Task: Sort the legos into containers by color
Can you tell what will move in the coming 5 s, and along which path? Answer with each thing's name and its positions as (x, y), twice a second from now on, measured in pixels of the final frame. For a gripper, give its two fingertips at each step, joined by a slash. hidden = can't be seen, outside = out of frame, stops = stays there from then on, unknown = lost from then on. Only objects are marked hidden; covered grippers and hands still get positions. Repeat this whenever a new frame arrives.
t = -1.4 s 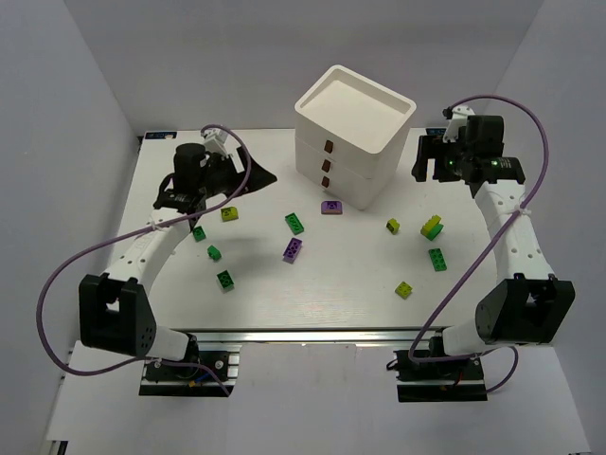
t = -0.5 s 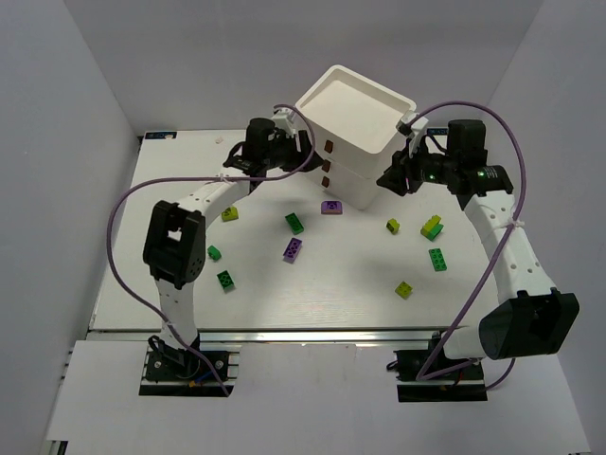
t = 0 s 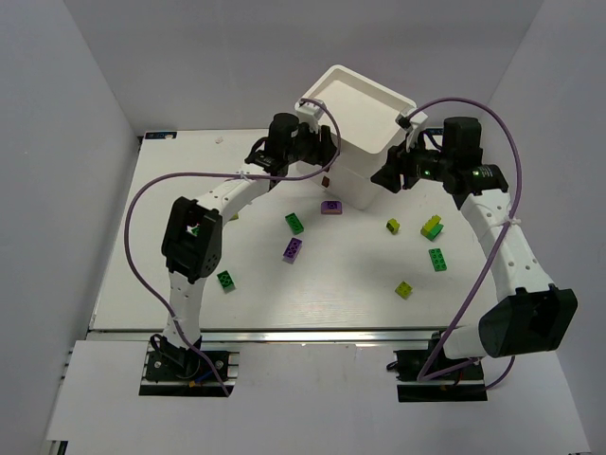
small lime brick: (393, 226) (393, 226) (393, 226) (393, 226) hidden hidden hidden (363, 162) (338, 159) (317, 154) (312, 151)
robot's left gripper: (325, 147)/(339, 152) (331, 147)/(331, 147) (311, 161)/(311, 161) (292, 163)/(316, 170) (259, 178)/(264, 178) (227, 216)/(254, 210) (223, 222)/(241, 216) (222, 206)/(243, 195) (218, 222)/(240, 207) (222, 233)/(239, 214) (227, 221)/(241, 202)
robot's right gripper: (371, 177)/(382, 168) (371, 178)/(382, 169) (371, 184)/(382, 175) (367, 205)/(380, 188) (383, 225)/(402, 211) (384, 234)/(402, 224) (390, 229)/(396, 225) (375, 193)/(378, 185) (331, 146)/(336, 140) (333, 132)/(334, 131) (346, 160)/(359, 144)

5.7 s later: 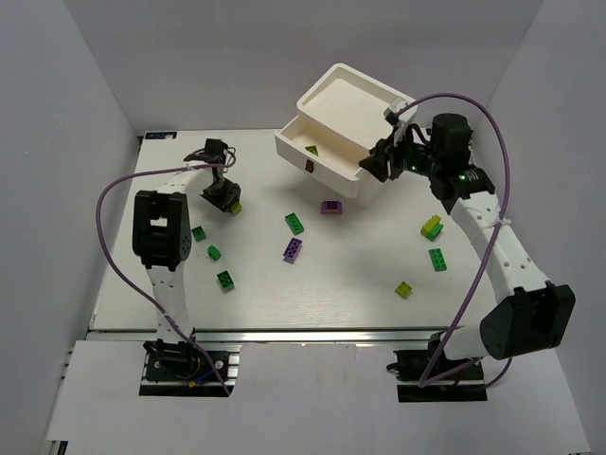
sloped lime brick: (234, 207) (286, 112) (310, 127) (327, 156) stops
square lime brick: (403, 290) (403, 290) (403, 290) (403, 290) (403, 290) (404, 289) (395, 250) (367, 171) (333, 159) (348, 173) (348, 173)
robot's left gripper: (230, 210)/(237, 202) (281, 108)/(288, 102) (306, 132)/(317, 124) (307, 114)/(310, 112) (237, 175)/(261, 167) (237, 205)/(261, 195) (237, 208)/(261, 197) (239, 207)/(263, 197) (240, 208)/(264, 198) (246, 207)/(265, 199) (256, 209)/(275, 202)
robot's right gripper: (360, 161)/(369, 151) (390, 183)/(400, 175) (386, 213)/(404, 196) (387, 245)/(395, 228) (394, 292)/(404, 271) (398, 290)/(410, 274) (396, 270)/(402, 262) (360, 166)/(368, 157) (327, 153)/(340, 144) (376, 127)/(376, 127) (417, 201)/(444, 193)

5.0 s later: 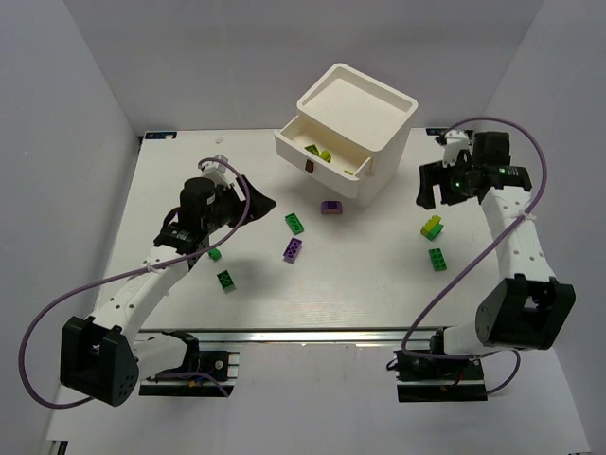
long lime brick: (430, 226) (430, 226) hidden hidden hidden (414, 220) (386, 180) (355, 168) (341, 173) (335, 173) (334, 172)
sloped green brick: (435, 232) (435, 232) hidden hidden hidden hidden (395, 184) (365, 172) (352, 176) (346, 176) (345, 175)
robot's left gripper: (256, 209)/(275, 202) (259, 211)/(278, 204) (260, 212)/(278, 205) (260, 214)/(278, 207) (261, 214)/(279, 207) (285, 196)/(298, 193) (311, 174)/(322, 171) (327, 179)/(338, 176) (331, 177)/(343, 174) (333, 178)/(342, 175) (335, 174)/(342, 171)
robot's right gripper: (417, 201)/(444, 193) (430, 241)/(450, 225) (430, 247)/(447, 231) (429, 239)/(443, 226) (429, 237)/(440, 228) (418, 232)/(426, 222) (384, 198)/(387, 180) (354, 186)/(355, 165) (343, 189)/(344, 169) (336, 191)/(338, 171) (338, 187)/(340, 167)

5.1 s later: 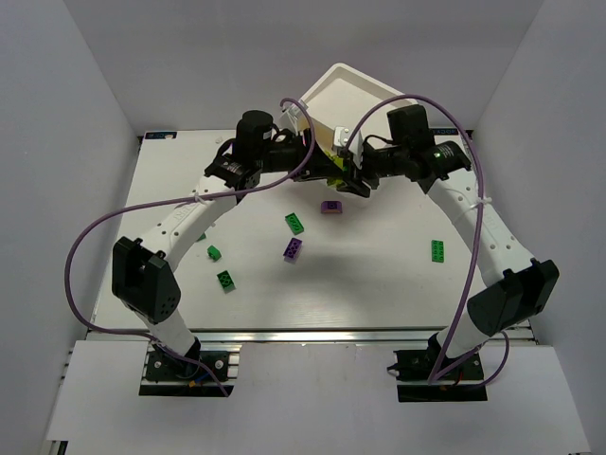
white three-drawer cabinet: (349, 135) (349, 135) (349, 135) (349, 135) (349, 135) (349, 135) (349, 135) (349, 135) (351, 133) (357, 129) (365, 125)
long lime brick: (334, 172) (330, 167) (313, 146) (317, 139) (343, 159) (349, 162) (349, 162) (349, 162) (349, 162) hidden hidden
sloped green brick: (345, 174) (344, 174) (352, 175) (362, 174) (365, 183) (367, 193) hidden (385, 251) stops
robot's left gripper: (334, 173)/(341, 171) (330, 172)/(337, 170) (311, 150)/(318, 147) (316, 141)/(324, 136) (317, 138)/(332, 128) (274, 128)/(286, 122) (243, 195)/(261, 184) (234, 202)/(252, 191) (235, 207)/(244, 201) (242, 208)/(255, 198) (251, 203)/(264, 194)
robot's right gripper: (337, 187)/(340, 167) (336, 186)/(339, 167) (349, 183)/(355, 165) (360, 181)/(368, 163) (363, 189)/(370, 172) (375, 234)/(381, 219) (382, 254)/(389, 241) (384, 241)/(386, 235) (330, 200)/(330, 200) (337, 168)/(338, 167) (323, 157)/(324, 156)

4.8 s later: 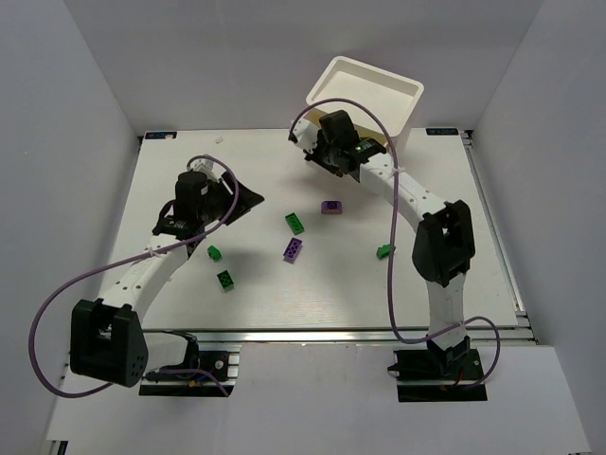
robot's left gripper: (250, 207)/(262, 198) (254, 201)/(267, 192) (259, 196)/(271, 187) (260, 195)/(272, 186) (261, 195)/(272, 186) (261, 194)/(273, 185) (271, 188)/(281, 179) (273, 186)/(284, 178) (274, 187)/(285, 179) (295, 173)/(305, 165) (333, 172)/(344, 171)
robot's right gripper: (327, 159)/(328, 157) (327, 157)/(328, 156) (338, 159)/(346, 132) (349, 142)/(349, 142) (356, 137)/(356, 137) (351, 138)/(351, 137) (356, 108)/(373, 83) (371, 130)/(381, 114) (364, 126)/(366, 123) (358, 128)/(360, 125) (356, 129)/(359, 125)

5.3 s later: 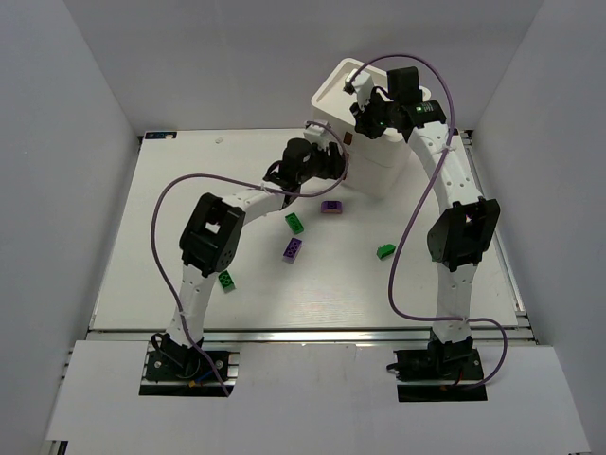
sloped green brick: (385, 251) (385, 251) (385, 251) (385, 251) (385, 251) (385, 251) (385, 251) (385, 251) (381, 243) (363, 198) (348, 160)
robot's left gripper: (333, 160)/(347, 164) (336, 159)/(344, 161) (339, 166)/(339, 166) (327, 175)/(327, 175) (314, 161)/(329, 164) (271, 163)/(288, 161) (242, 201)/(264, 192) (224, 232)/(246, 217) (216, 240)/(239, 224) (212, 227)/(234, 209) (201, 230)/(223, 211)
robot's right gripper: (356, 130)/(359, 126) (356, 130)/(358, 126) (355, 130)/(358, 127) (356, 131)/(359, 127) (346, 145)/(362, 122) (362, 160)/(380, 134) (369, 208)/(369, 189) (388, 263)/(380, 237) (387, 253)/(383, 241) (360, 187)/(361, 180) (353, 164)/(357, 158)

